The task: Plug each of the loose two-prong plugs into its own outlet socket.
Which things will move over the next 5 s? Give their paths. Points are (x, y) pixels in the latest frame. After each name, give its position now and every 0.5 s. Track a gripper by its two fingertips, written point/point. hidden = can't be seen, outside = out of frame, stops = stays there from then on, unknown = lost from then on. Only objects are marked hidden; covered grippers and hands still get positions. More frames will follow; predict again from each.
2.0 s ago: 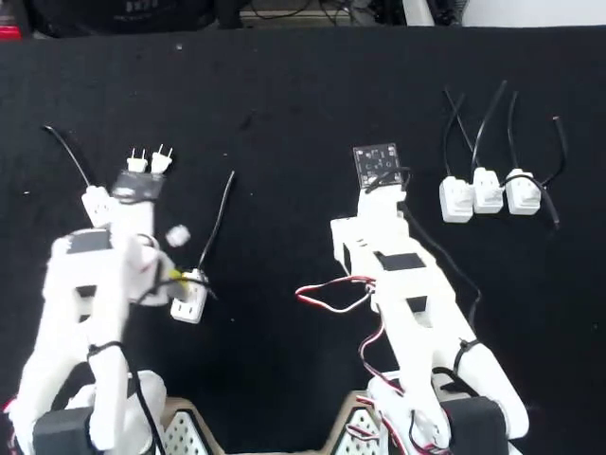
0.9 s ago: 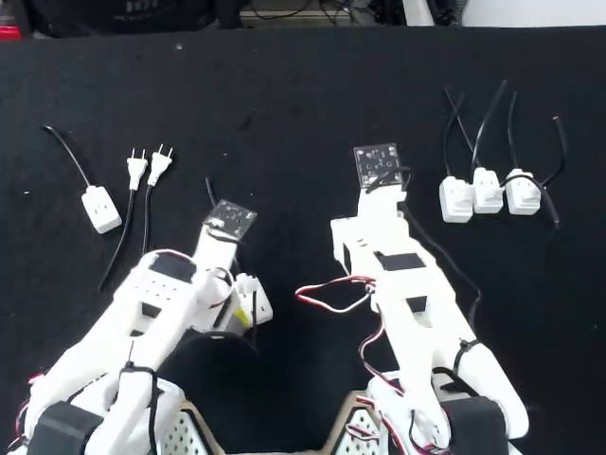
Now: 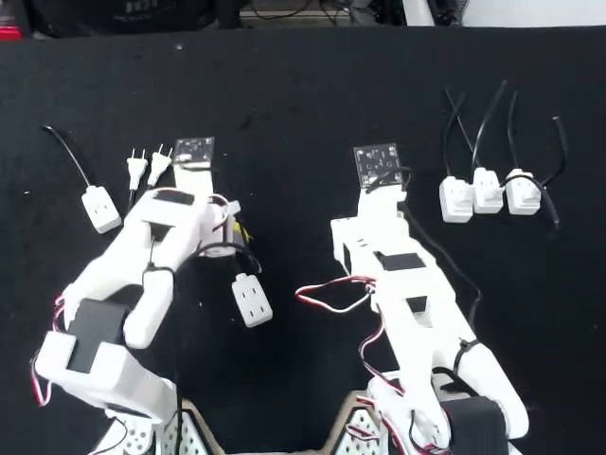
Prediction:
white outlet socket with black cord: (251, 300) (241, 306) (237, 310) (276, 300) (276, 300) (276, 300) (276, 300) (276, 300) (276, 300) (278, 300) (281, 305)
left gripper: (216, 249)/(248, 246) (151, 280)/(205, 262) (159, 303)/(200, 306) (221, 303)/(253, 305) (153, 244)/(200, 241) (118, 200)/(157, 190) (138, 179)/(175, 165) (150, 169)/(180, 161) (151, 169)/(174, 166) (150, 167)/(169, 166) (171, 187)/(190, 187)

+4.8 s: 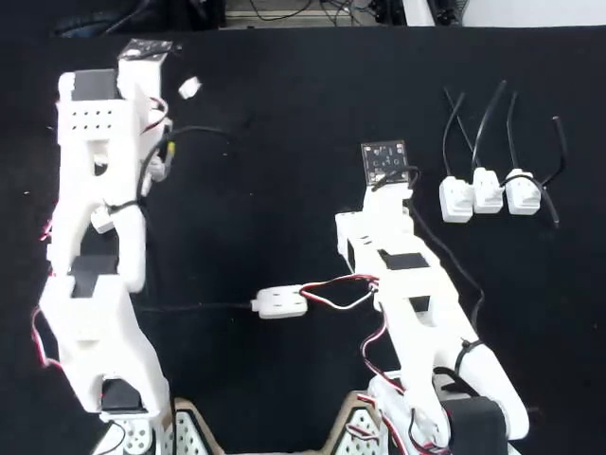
white two-prong plug with black cord: (157, 171) hidden hidden (232, 232) (232, 232) (230, 233) (227, 234) (224, 235) hidden hidden hidden
left gripper: (150, 168)/(169, 167) (203, 215)/(222, 218) (232, 245)/(251, 250) (167, 216)/(204, 213) (134, 229)/(166, 211) (128, 232)/(158, 211) (129, 232)/(159, 212) (130, 232)/(159, 212) (130, 232)/(159, 212) (130, 232)/(159, 212) (116, 228)/(138, 214)
right gripper: (360, 260)/(377, 256) (360, 260)/(377, 256) (360, 260)/(377, 256) (311, 261)/(329, 254) (240, 247)/(264, 243) (224, 240)/(246, 236) (221, 235)/(240, 231) (233, 215)/(249, 210) (308, 239)/(319, 228) (333, 255)/(344, 242) (291, 314)/(297, 299)

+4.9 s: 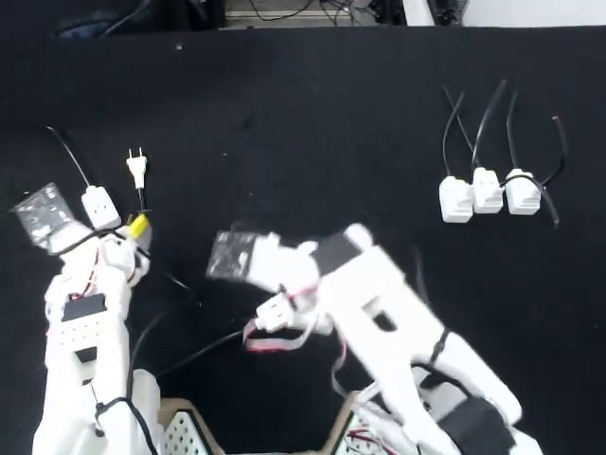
white outlet socket with black cord: (281, 310) (273, 299) (265, 288) (264, 284) (262, 276) stops
left gripper: (121, 227)/(145, 213) (101, 229)/(121, 217) (81, 230)/(96, 221) stops
right gripper: (294, 318)/(299, 302) (284, 305)/(290, 290) (274, 292)/(280, 277) (272, 288)/(278, 273) (316, 273)/(326, 260) (343, 263)/(355, 252) (335, 274)/(347, 262) (336, 275)/(348, 263) (348, 263)/(360, 252) (343, 274)/(354, 262) (338, 284)/(348, 271)

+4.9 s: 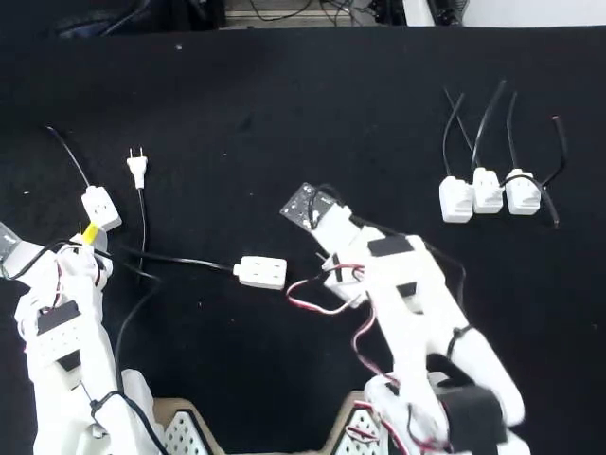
left gripper: (80, 229)/(94, 222) (80, 229)/(94, 222) (80, 229)/(94, 222) (80, 229)/(94, 222) (80, 229)/(94, 222) (80, 229)/(94, 222) (80, 229)/(94, 222) (80, 229)/(94, 222) (80, 229)/(94, 222) (119, 222)/(136, 215) (142, 229)/(170, 227)
right gripper: (338, 283)/(348, 270) (335, 288)/(345, 275) (332, 294)/(342, 280) (329, 299)/(339, 285) (333, 289)/(344, 275) (350, 280)/(362, 268) (338, 285)/(350, 273) (335, 280)/(347, 267) (330, 274)/(342, 262) (329, 271)/(340, 259) (302, 273)/(314, 261)

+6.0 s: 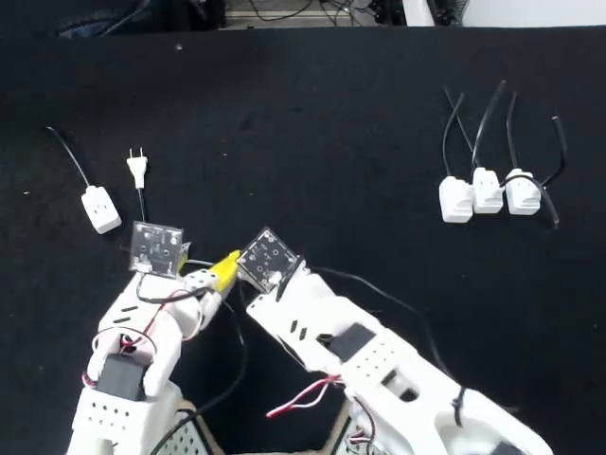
white two-prong plug with black cord: hidden hidden (263, 279) (282, 275) (276, 257) hidden hidden hidden hidden hidden hidden
left gripper: (187, 245)/(239, 251) (192, 248)/(242, 257) (197, 252)/(245, 263) (139, 243)/(190, 234) (77, 238)/(119, 207) stops
right gripper: (249, 276)/(261, 264) (250, 279)/(263, 266) (252, 282)/(265, 268) (272, 278)/(286, 265) (267, 261)/(282, 250) (272, 259)/(288, 253) (266, 265)/(282, 260) (264, 261)/(280, 257) (270, 255)/(286, 252) (270, 257)/(286, 256) (265, 260)/(281, 258)

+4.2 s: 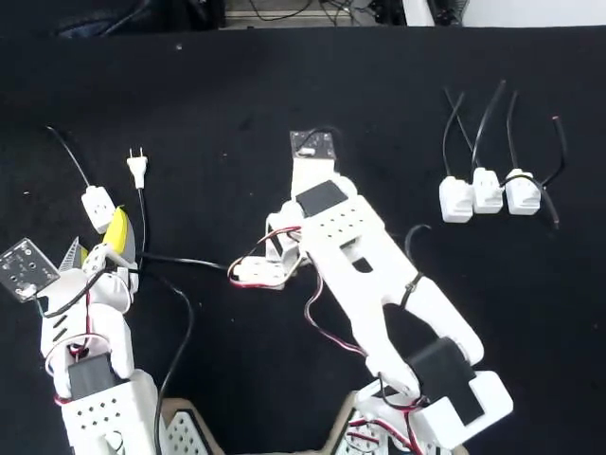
right gripper: (276, 254)/(292, 252) (266, 260)/(282, 258) (264, 260)/(280, 258) (260, 257)/(276, 255) (258, 255)/(274, 253) (263, 261)/(279, 258) (266, 263)/(282, 260) (266, 260)/(282, 258) (265, 258)/(281, 255) (264, 255)/(280, 251) (263, 253)/(279, 248)

